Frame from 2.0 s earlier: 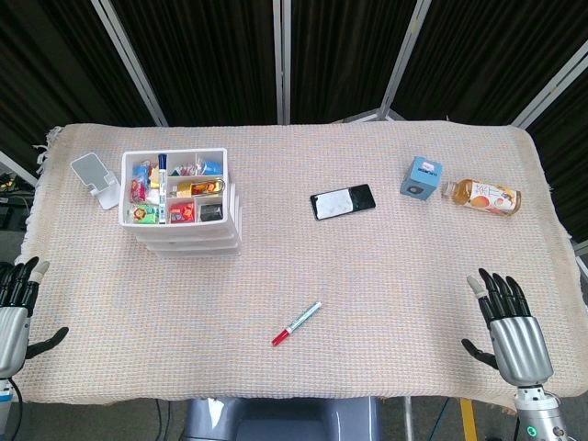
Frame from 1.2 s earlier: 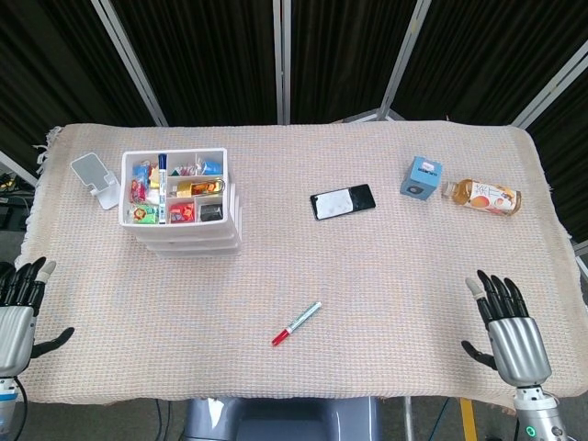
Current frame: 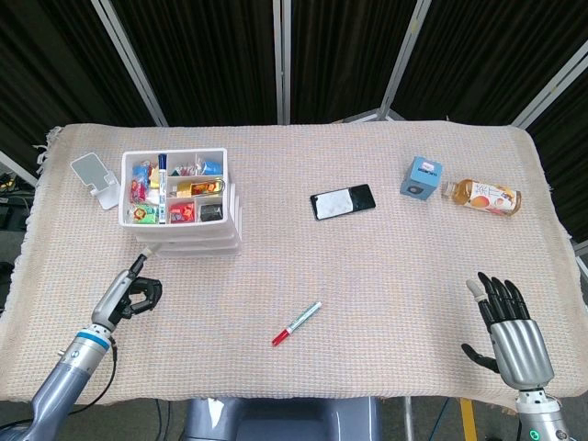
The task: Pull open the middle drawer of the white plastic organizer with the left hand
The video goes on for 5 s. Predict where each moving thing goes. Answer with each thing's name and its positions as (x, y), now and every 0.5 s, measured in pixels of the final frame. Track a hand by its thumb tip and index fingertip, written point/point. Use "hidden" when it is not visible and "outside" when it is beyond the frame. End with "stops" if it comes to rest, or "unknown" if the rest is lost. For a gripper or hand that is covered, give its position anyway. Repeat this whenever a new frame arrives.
clear plastic drawer: (182, 208) (182, 208) (182, 208) (183, 208) (184, 213) (180, 220) (180, 220) (180, 220) (180, 220) (180, 220) (180, 227)
left robot hand: (156, 288)/(156, 245) (178, 277)/(180, 238) (189, 275)/(191, 237) (196, 274)/(199, 237) (197, 277)/(199, 242) (188, 285)/(192, 249) (170, 287)/(177, 252) (154, 291)/(168, 258) (134, 275)/(146, 244) (132, 262)/(144, 236) (137, 264)/(153, 250)

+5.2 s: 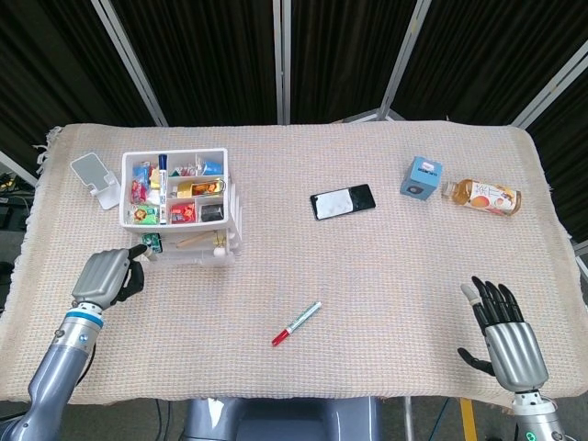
clear plastic drawer: (180, 232) (180, 250) (179, 258) stops
small green and black electronic module: (152, 243) (153, 262) (152, 266) stops
left robot hand: (138, 266)/(154, 258) (137, 284)/(155, 279) (134, 291)/(153, 288) (128, 283)/(148, 275) (125, 281)/(139, 255) (126, 280)/(133, 239) (137, 274)/(148, 248) (151, 273)/(164, 252) (150, 276)/(163, 257) stops

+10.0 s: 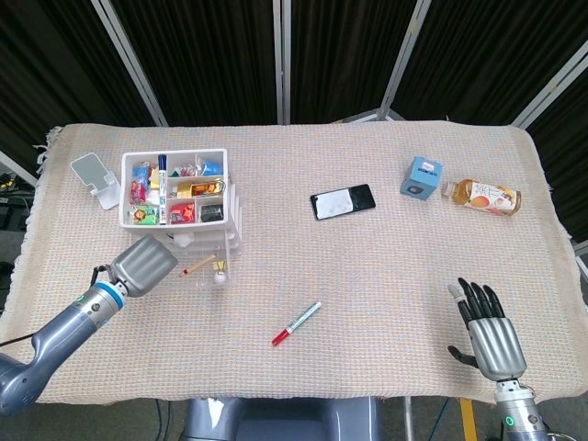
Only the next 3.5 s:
left robot hand: (151, 277)/(163, 264) (148, 277)/(161, 262) (142, 279)/(157, 263) (121, 298)/(137, 282) (116, 325)/(131, 310) (127, 337)/(148, 316) (129, 340)/(154, 310) (127, 342)/(148, 311)
right robot hand: (449, 347)/(450, 287) (451, 348)/(451, 286) (452, 347)/(453, 286) (454, 348)/(456, 287) (456, 349)/(459, 286) stops

